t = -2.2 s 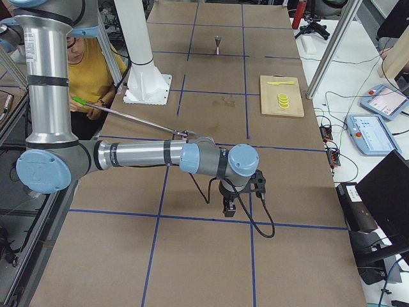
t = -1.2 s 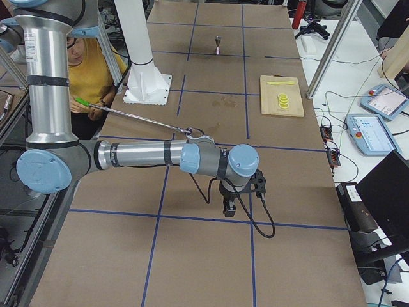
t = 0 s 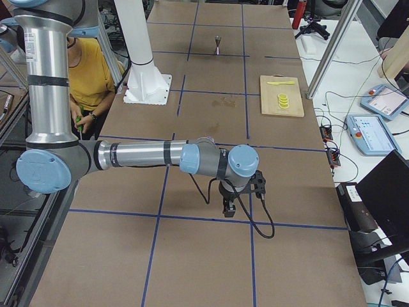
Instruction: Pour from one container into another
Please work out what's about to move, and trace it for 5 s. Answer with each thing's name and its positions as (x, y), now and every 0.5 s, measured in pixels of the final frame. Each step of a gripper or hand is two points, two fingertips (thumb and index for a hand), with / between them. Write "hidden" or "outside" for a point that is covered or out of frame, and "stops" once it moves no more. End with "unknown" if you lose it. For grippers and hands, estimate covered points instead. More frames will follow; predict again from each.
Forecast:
reacher tool with green handle: (81, 147) (81, 146) (82, 145) (82, 145) (82, 146) (81, 146) (80, 147) (78, 148) (76, 152) (74, 156) (72, 160)
hand on the left: (81, 116)/(77, 123) outside outside outside outside outside outside (79, 107)/(72, 114) outside outside outside
hand on the right: (77, 123)/(82, 132) (77, 124)/(83, 132) (77, 125)/(83, 132) (77, 125)/(83, 133) (77, 125)/(84, 133) (76, 123)/(82, 131) (75, 121)/(80, 129) (73, 119)/(78, 128) (72, 117)/(76, 127) (71, 115)/(74, 127) (70, 113)/(72, 126)
robot's left gripper: outside/(225, 0) outside/(226, 0) outside/(227, 0) outside/(229, 4) (239, 14)/(234, 20) (230, 30)/(226, 34) (219, 32)/(215, 35) (212, 39)/(208, 41) (209, 39)/(206, 42) (210, 42)/(206, 46) (209, 47)/(206, 53)
robot's right gripper: (223, 189)/(225, 212) (222, 186)/(224, 209) (224, 185)/(227, 208) (224, 182)/(229, 204) (226, 181)/(232, 202) (227, 180)/(234, 201) (228, 177)/(236, 198) stops

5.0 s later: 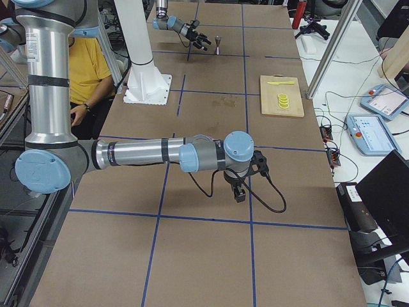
reacher tool with green handle: (72, 160) (68, 163) (64, 166) (60, 169) stops
robot's left gripper: (209, 47)/(206, 53) (210, 47)/(207, 53) (211, 48)/(208, 54) (215, 45)/(212, 51) (216, 46)/(214, 52) (218, 46)/(216, 52) (218, 47)/(216, 53) (219, 49)/(217, 53) (219, 50)/(219, 52) (222, 47)/(222, 48) (225, 47)/(224, 48)

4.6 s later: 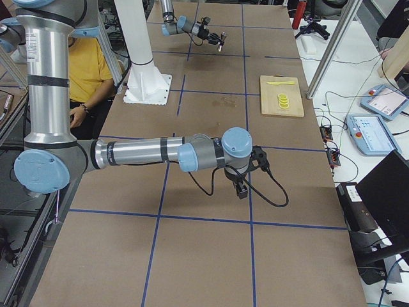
steel jigger: (222, 42) (224, 42) (225, 42) (227, 41) (228, 40) (230, 39) stops
hand on the right: (69, 115)/(70, 127) (69, 115)/(71, 127) (70, 116)/(72, 127) (69, 116)/(72, 126) (68, 115)/(71, 125) (68, 115)/(70, 125) (66, 115)/(69, 125) (65, 115)/(68, 127) (64, 115)/(68, 127) (64, 115)/(67, 127) (63, 101)/(65, 111)
robot's left gripper: (222, 47)/(222, 48) (225, 47)/(225, 48) (227, 46)/(226, 48) (228, 46)/(228, 47) (231, 44)/(230, 45) stops
robot's right gripper: (231, 173)/(239, 194) (231, 173)/(240, 193) (240, 166)/(246, 186) (233, 162)/(236, 180) (218, 160)/(219, 177) (210, 151)/(212, 166) (198, 141)/(201, 155) (196, 133)/(199, 147) (200, 138)/(202, 151) (207, 139)/(208, 153) (210, 140)/(210, 153)

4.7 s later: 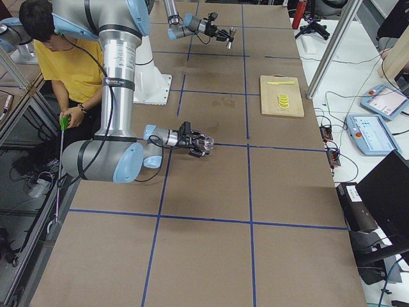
small clear glass cup: (209, 143) (209, 143) (209, 143) (209, 143) (209, 143) (209, 143) (209, 143) (209, 143) (211, 140) (213, 135) (216, 130)
hand on the right: (63, 114)/(67, 127) (63, 92)/(64, 101) (62, 69)/(60, 74) (61, 60)/(58, 63) (60, 62)/(56, 65) (61, 60)/(56, 61) (64, 56)/(57, 55) stops
robot's right gripper: (208, 140)/(209, 153) (210, 139)/(211, 153) (212, 140)/(212, 152) (212, 140)/(213, 152) (212, 140)/(212, 151) (211, 142)/(212, 152) (212, 144)/(212, 151) (212, 143)/(212, 150) (214, 143)/(215, 149) (219, 141)/(219, 148) (220, 131)/(220, 138)

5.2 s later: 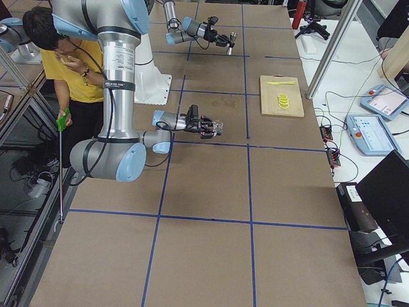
steel jigger: (231, 44) (235, 49) (240, 54) (242, 59) (243, 65) (242, 67) (240, 69) (238, 69) (235, 70) stops
small clear glass cup: (217, 127) (223, 109) (228, 91) (235, 76) (242, 64) (243, 62) (244, 60) (242, 59) (239, 57) (237, 56) (237, 55)
hand on the right: (62, 56)/(55, 53) (63, 57)/(56, 55) (64, 59)/(57, 57) (64, 65)/(57, 64) (64, 72)/(57, 72) (63, 62)/(57, 64) (62, 55)/(57, 57) (64, 56)/(59, 57) stops
robot's left gripper: (233, 50)/(232, 51) (235, 54)/(234, 56) (241, 59)/(240, 60) (246, 65)/(245, 67) (245, 69)/(244, 71) (245, 73)/(244, 74) (242, 74)/(241, 75) (238, 74)/(236, 76) (236, 74)/(234, 75) stops
robot's right gripper: (221, 125)/(221, 132) (224, 110)/(225, 116) (230, 91)/(232, 96) (238, 75)/(239, 79) (244, 68)/(245, 71) (245, 64)/(247, 66) (246, 64)/(248, 66) (244, 63)/(246, 64) (239, 62)/(242, 62) stops

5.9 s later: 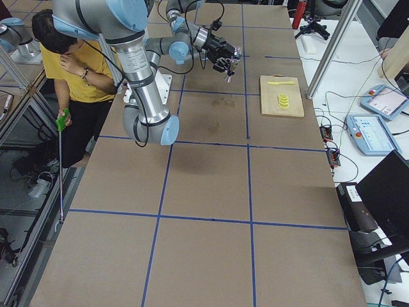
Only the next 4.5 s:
reacher tool with green handle: (61, 169) (61, 169) (61, 169) (61, 169) (61, 169) (61, 169) (61, 169) (51, 168) (55, 167) (60, 166)
hand on the left: (66, 114)/(70, 123) (66, 114)/(70, 123) (66, 114)/(70, 123) (66, 114)/(70, 123) (66, 114)/(70, 123) (66, 114)/(70, 123) (66, 114)/(70, 123) (69, 111)/(64, 120) (72, 108)/(66, 117) (74, 106)/(68, 116)
hand on the right: (65, 55)/(60, 57) (64, 54)/(59, 56) (64, 56)/(58, 58) (64, 57)/(58, 59) (65, 56)/(60, 57) (65, 56)/(60, 58) (69, 82)/(65, 87) (76, 113)/(74, 119) (76, 119)/(77, 124) (75, 119)/(77, 123)

